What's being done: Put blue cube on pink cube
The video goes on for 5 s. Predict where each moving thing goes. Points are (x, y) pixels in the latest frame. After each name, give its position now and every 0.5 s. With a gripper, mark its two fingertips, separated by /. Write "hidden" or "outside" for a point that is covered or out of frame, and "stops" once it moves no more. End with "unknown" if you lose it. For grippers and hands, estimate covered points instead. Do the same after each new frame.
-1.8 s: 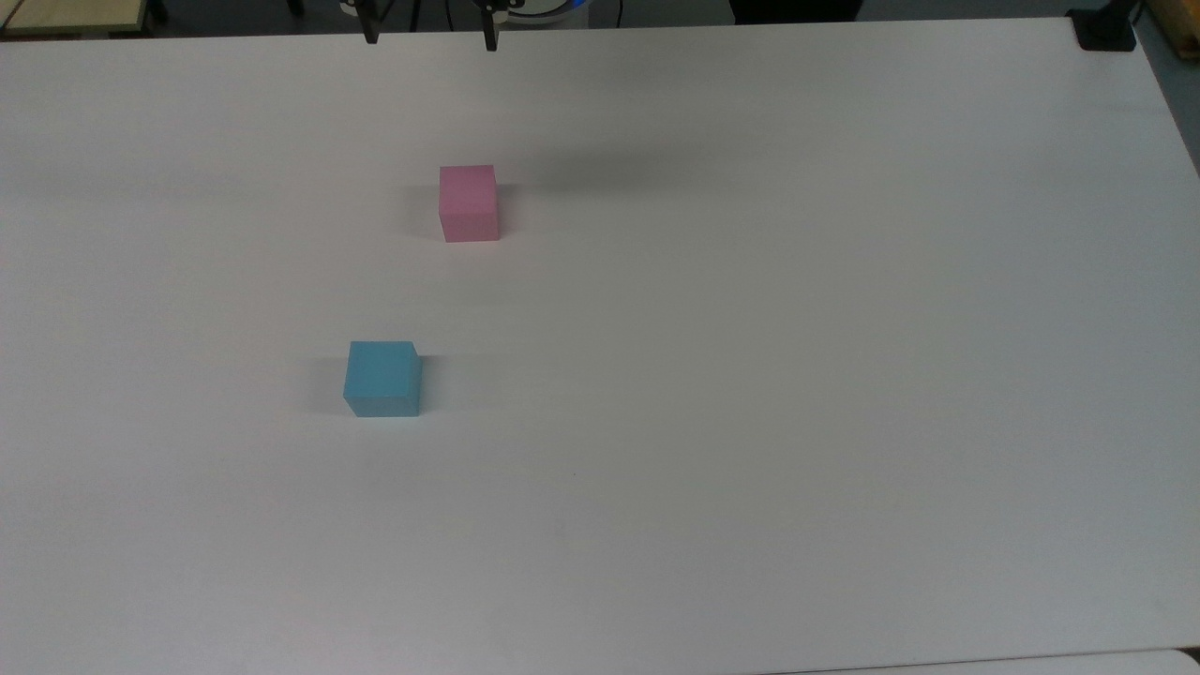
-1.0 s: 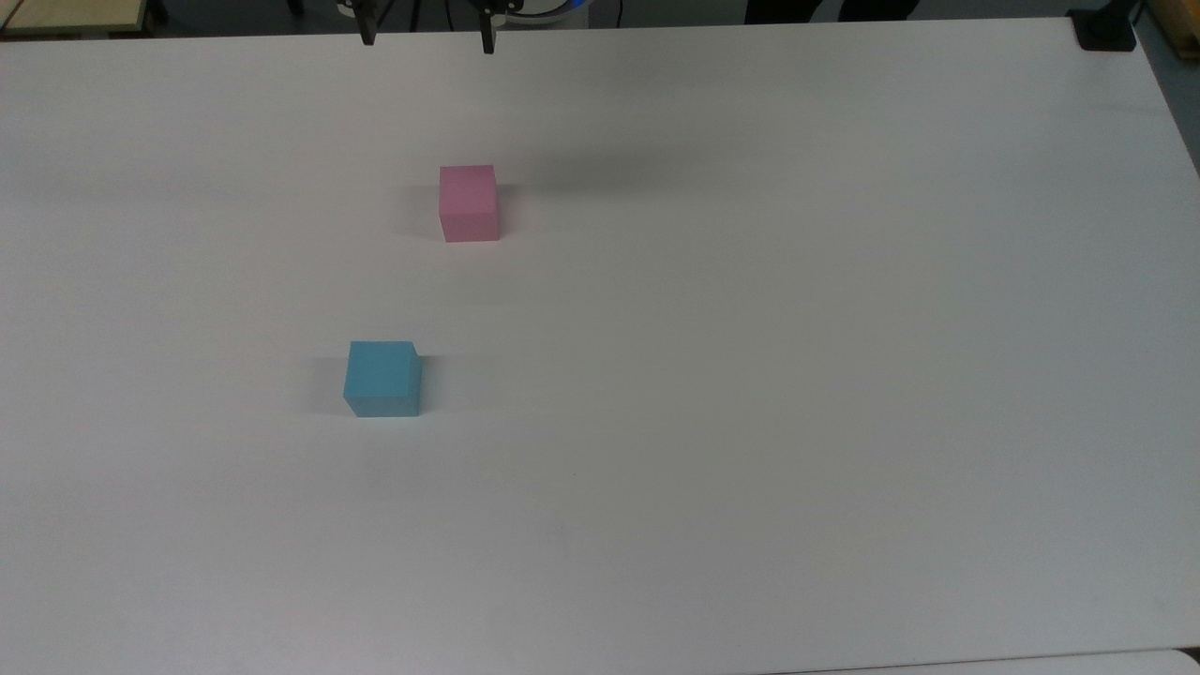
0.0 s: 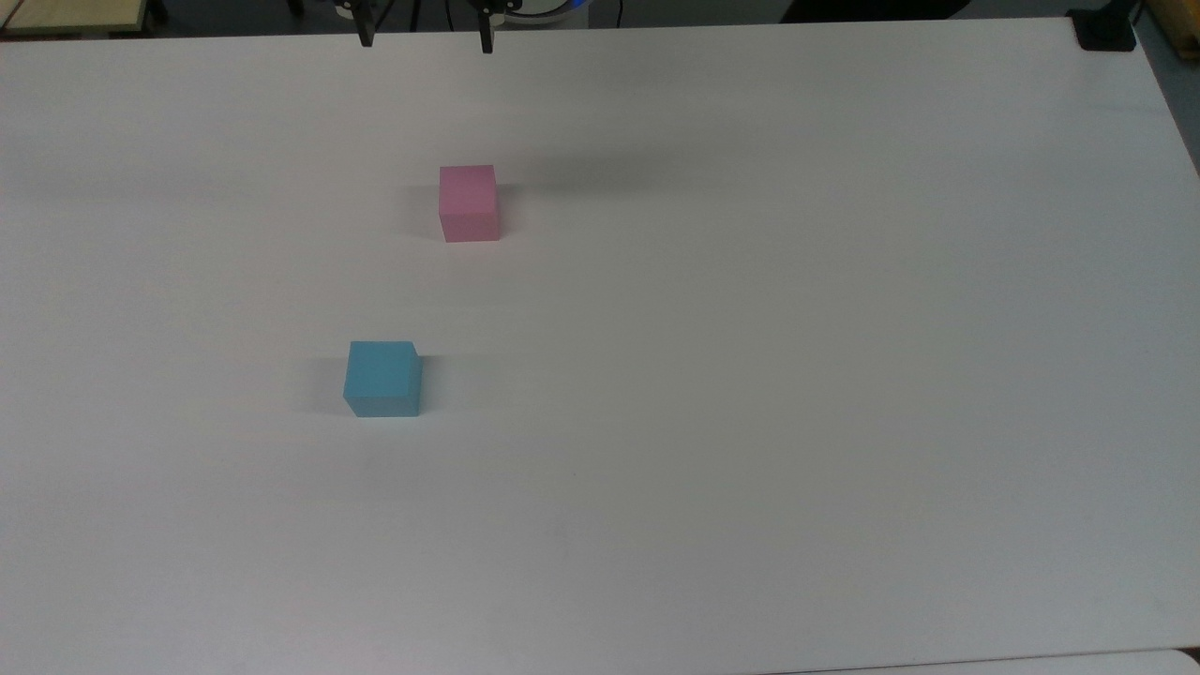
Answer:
gripper: (373, 42)/(480, 46) (372, 42)/(479, 46) (370, 41)/(477, 45) (356, 36)/(463, 37) (350, 34)/(457, 35) (317, 31)/(424, 32) (288, 38)/(393, 44) (273, 116)/(373, 123) (266, 194)/(363, 202) (289, 260)/(381, 266) (308, 302)/(397, 314)

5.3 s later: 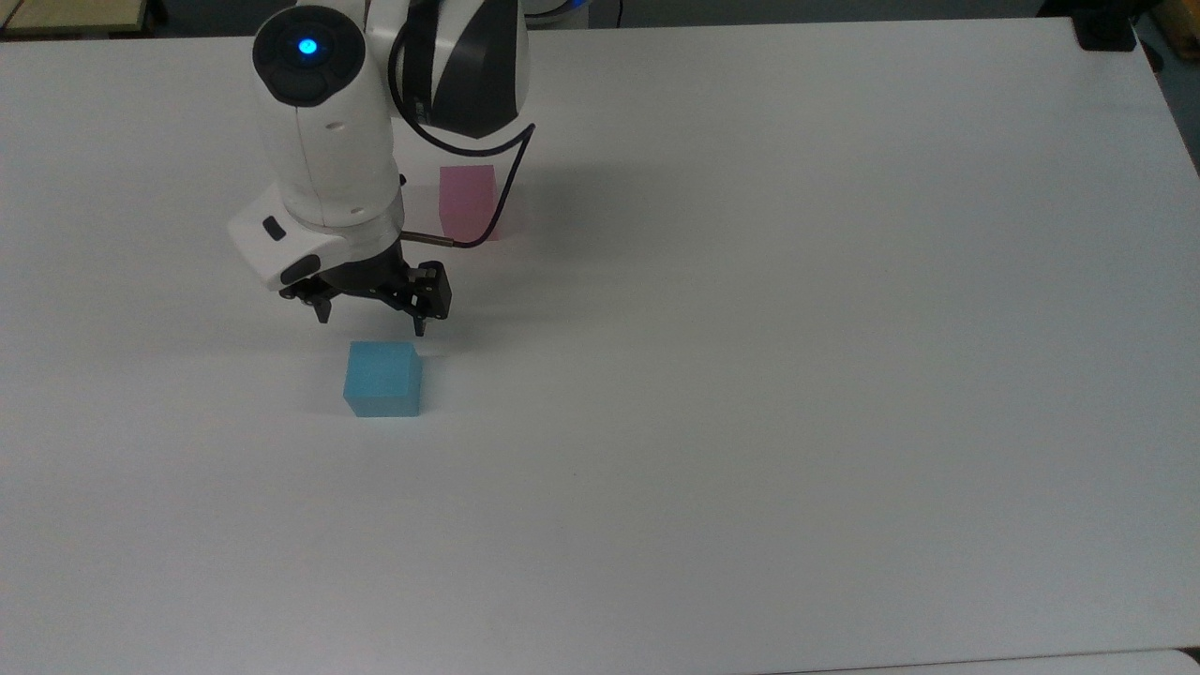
blue cube: (382, 379) (382, 379) (382, 379) (382, 379) (378, 380) (370, 356) (370, 294) (372, 230) (373, 165) (386, 115) (434, 119)
gripper: (333, 321)/(420, 333) (351, 344)/(435, 359) (352, 350)/(435, 365) (349, 364)/(432, 379) (358, 374)/(414, 384) (344, 356)/(402, 367) (338, 276)/(399, 289) (343, 222)/(407, 235) (335, 147)/(402, 161) (352, 95)/(417, 107) (406, 109)/(468, 117)

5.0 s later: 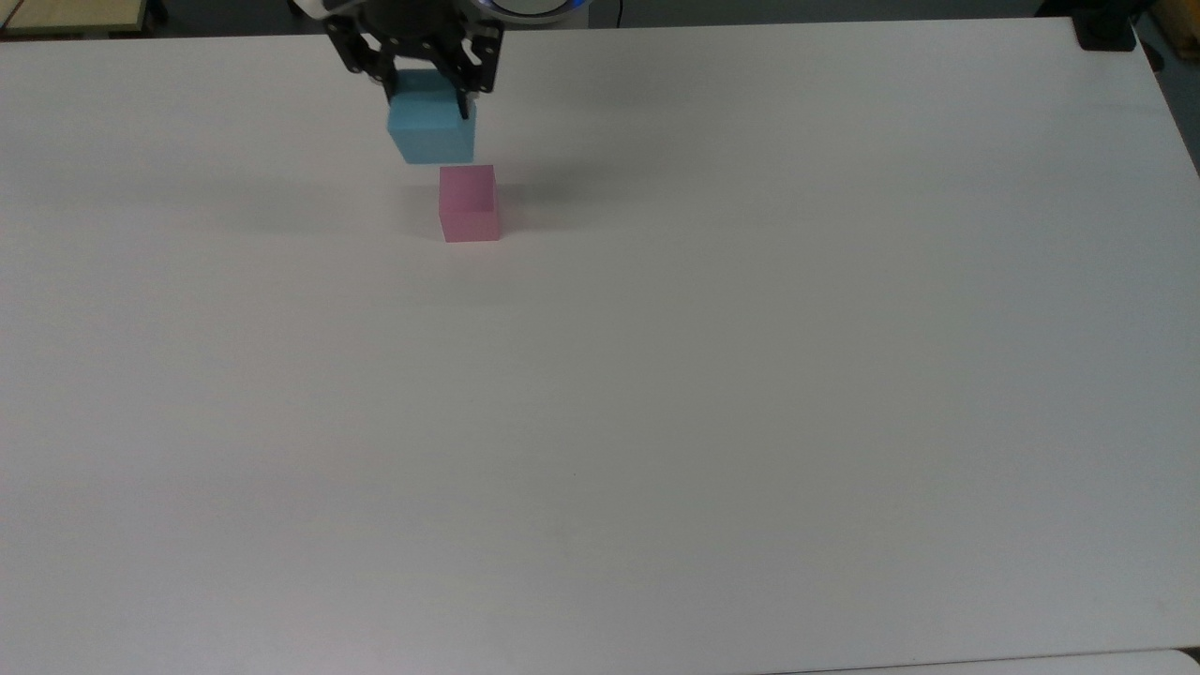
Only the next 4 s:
blue cube: (431, 116) (453, 139) (460, 156) stops
gripper: (401, 106)/(463, 115) (430, 143)/(488, 148) (441, 160)/(496, 164) (431, 155)/(485, 160) (430, 158)/(484, 163) (426, 160)/(490, 165) (417, 156)/(498, 163) (376, 112)/(465, 132) (337, 71)/(437, 96)

